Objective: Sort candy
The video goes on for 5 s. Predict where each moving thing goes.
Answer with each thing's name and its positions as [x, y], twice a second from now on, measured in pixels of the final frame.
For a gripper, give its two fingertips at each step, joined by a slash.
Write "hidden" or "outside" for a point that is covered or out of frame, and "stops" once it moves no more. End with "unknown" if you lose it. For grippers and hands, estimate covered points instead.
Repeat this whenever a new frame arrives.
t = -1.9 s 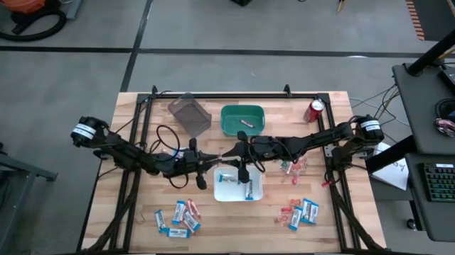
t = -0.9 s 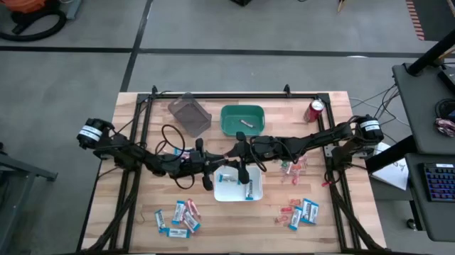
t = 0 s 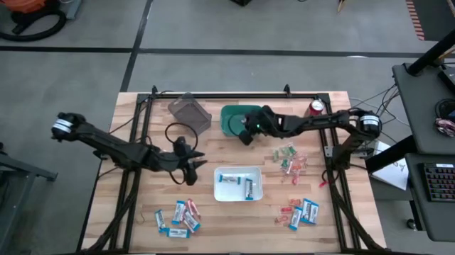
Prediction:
green wrapped candy: [276, 155] [276, 155] [276, 155] hidden hidden hidden hidden [242, 149] [225, 154] [220, 157] [219, 156]
robot's left gripper: [204, 155]/[206, 160] [197, 157]/[200, 162] [189, 167]/[191, 172] [193, 167]/[194, 172] [197, 161]/[198, 167] [200, 154]/[202, 160] [204, 157]/[205, 163] [210, 156]/[210, 163] [213, 148]/[214, 158] [219, 147]/[222, 156] [220, 152]/[221, 152]
robot's right gripper: [243, 123]/[245, 121] [243, 124]/[245, 121] [241, 152]/[242, 148] [277, 155]/[280, 152] [275, 153]/[278, 151] [272, 154]/[273, 153] [271, 148]/[271, 148] [247, 148]/[247, 148] [225, 154]/[225, 154] [221, 158]/[221, 158] [221, 158]/[221, 158]

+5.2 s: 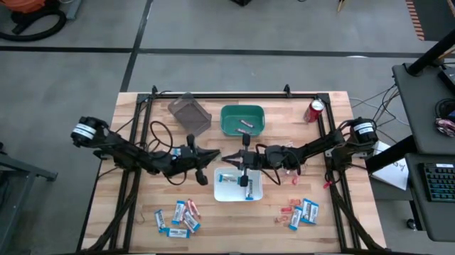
green wrapped candy: [219, 156] [204, 132] hidden hidden hidden hidden [191, 118] stops
robot's left gripper: [220, 151]/[220, 151] [205, 129]/[205, 129] [194, 111]/[194, 111] [190, 109]/[190, 109] [189, 108]/[189, 109] [200, 112]/[200, 113] [204, 133]/[204, 135] [206, 134]/[206, 136] [207, 136]/[208, 138] [209, 137]/[209, 138] [209, 140]/[210, 142]
robot's right gripper: [221, 159]/[221, 159] [222, 156]/[222, 156] [222, 156]/[222, 156] [225, 155]/[225, 155] [235, 145]/[235, 145] [246, 150]/[246, 150] [274, 186]/[274, 186] [300, 180]/[301, 179] [293, 181]/[299, 178] [293, 181]/[297, 179] [294, 181]/[295, 181]

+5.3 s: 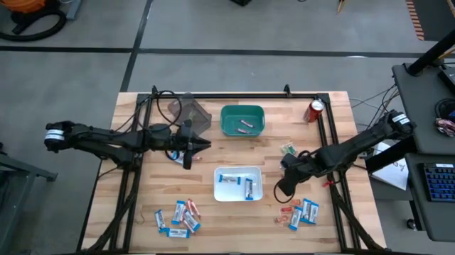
red wrapped candy: hidden [255, 164] [238, 169] [236, 166] [237, 163] [237, 160] [237, 158] [237, 157] hidden hidden hidden
robot's left gripper: [211, 144]/[211, 146] [217, 150]/[217, 152] [226, 155]/[225, 161] [229, 151]/[228, 157] [230, 153]/[229, 159] [233, 158]/[232, 164] [242, 154]/[241, 160] [242, 156]/[242, 156] [213, 122]/[213, 122] [185, 105]/[185, 106] [184, 105]/[188, 109]
robot's right gripper: [284, 180]/[284, 180] [255, 165]/[255, 165] [237, 171]/[237, 171] [235, 168]/[236, 168] [236, 165]/[236, 164] [237, 161]/[237, 160] [237, 159]/[237, 159] [237, 160]/[238, 158] [240, 158]/[242, 152] stops

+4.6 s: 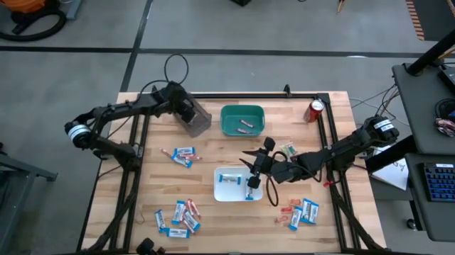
blue and white candy bar: [178, 212] [178, 212] [178, 212] [178, 212] [178, 212] hidden hidden hidden hidden hidden [193, 187]
robot's left gripper: [184, 105]/[185, 106] [186, 109]/[189, 113] [192, 149]/[194, 154] [178, 196]/[181, 201] [177, 200]/[181, 204] [172, 195]/[176, 200] [165, 192]/[170, 196] [161, 197]/[168, 201] [163, 195]/[169, 200] [165, 197]/[167, 198] [179, 194]/[179, 194]

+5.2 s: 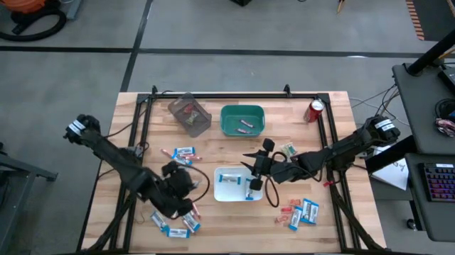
blue and white candy bar: [193, 187] [217, 183] [237, 180] [237, 182] [240, 188] stops
robot's left gripper: [196, 185]/[196, 185] [230, 176]/[230, 176] [239, 179]/[239, 181] [235, 176]/[235, 181] [218, 167]/[218, 172] [206, 154]/[206, 159] [204, 152]/[205, 158] [204, 152]/[205, 158] [204, 153]/[205, 158] [207, 154]/[207, 159] [207, 156]/[207, 161]
robot's right gripper: [241, 161]/[243, 156] [245, 166]/[247, 159] [250, 171]/[250, 164] [254, 170]/[256, 164] [270, 166]/[274, 162] [294, 169]/[298, 166] [300, 171]/[303, 167] [301, 168]/[303, 164] [300, 169]/[301, 169] [299, 168]/[299, 168] [278, 158]/[278, 158]

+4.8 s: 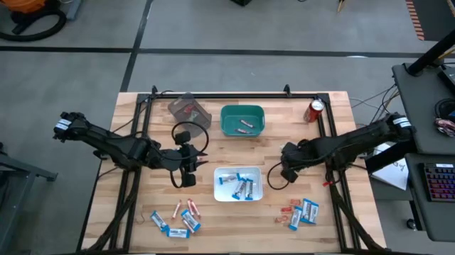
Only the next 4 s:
pink wrapped candy: hidden [261, 144] [240, 127] [222, 118] [207, 114] [199, 115] [196, 118] [195, 121] [194, 127]
robot's left gripper: [207, 156]/[208, 161] [207, 157]/[207, 161] [196, 147]/[197, 152] [192, 147]/[193, 152] [185, 144]/[186, 148] [180, 141]/[182, 145] [180, 139]/[181, 143] [180, 141]/[182, 145] [180, 143]/[182, 148]
robot's right gripper: [291, 164]/[291, 164] [257, 146]/[257, 146] [238, 126]/[238, 126] [220, 119]/[220, 119] [204, 114]/[204, 114] [197, 116]/[197, 116] [197, 119]/[198, 117] [197, 121]/[200, 117] [197, 123]/[202, 117]

